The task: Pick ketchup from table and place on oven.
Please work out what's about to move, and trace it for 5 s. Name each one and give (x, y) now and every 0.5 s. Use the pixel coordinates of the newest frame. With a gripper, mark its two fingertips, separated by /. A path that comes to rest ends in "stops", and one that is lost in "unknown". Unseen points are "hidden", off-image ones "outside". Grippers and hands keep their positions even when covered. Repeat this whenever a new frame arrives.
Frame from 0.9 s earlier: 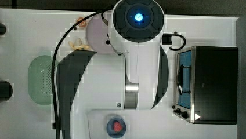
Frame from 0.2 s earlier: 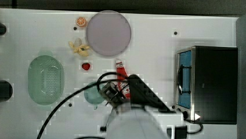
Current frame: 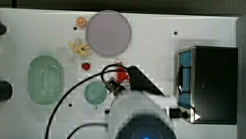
red ketchup bottle: (123, 81) (123, 81) (123, 81) (122, 84) (120, 84) (120, 82) (120, 79) (125, 76) (169, 71) (205, 67) (209, 69)
gripper: (136, 104)/(117, 85) (130, 98)/(113, 90) (132, 87)/(116, 86) (134, 83)/(119, 85) (129, 86)/(118, 88) (127, 84)/(114, 86) (132, 81)/(116, 83) (142, 80)/(123, 82) (186, 74)/(167, 71) (219, 78)/(204, 71) (229, 86)/(215, 78)

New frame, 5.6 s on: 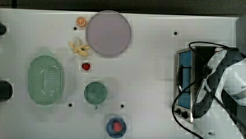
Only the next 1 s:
gripper: (223, 83)/(209, 74) (230, 80)/(212, 70) outside/(241, 71)

